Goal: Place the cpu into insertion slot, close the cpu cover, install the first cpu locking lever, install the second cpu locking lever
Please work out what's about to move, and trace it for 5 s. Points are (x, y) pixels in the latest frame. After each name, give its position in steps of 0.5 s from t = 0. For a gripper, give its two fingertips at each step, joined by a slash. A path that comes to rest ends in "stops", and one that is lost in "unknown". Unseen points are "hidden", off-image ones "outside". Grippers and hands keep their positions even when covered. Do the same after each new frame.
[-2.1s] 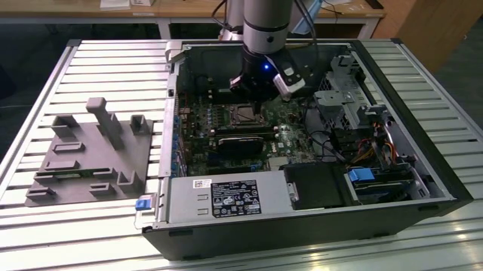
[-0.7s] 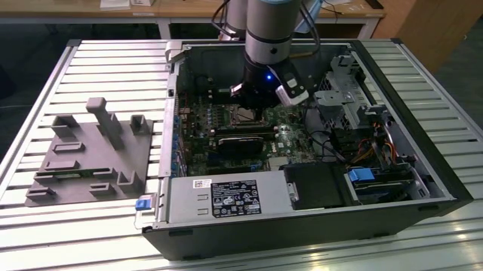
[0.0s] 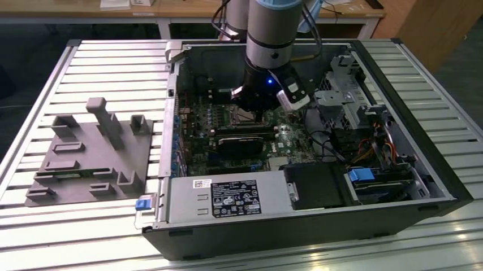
metal cpu locking lever: (246, 117) (245, 117) (242, 117) (239, 117) (238, 117) (237, 118) stops
gripper: (258, 123)/(257, 123) (254, 124)/(254, 124) (248, 124)/(247, 124) (244, 125)/(243, 125) (242, 126)/(241, 126) (241, 129)/(240, 129) (240, 129)/(239, 129) (238, 130)/(237, 130) stops

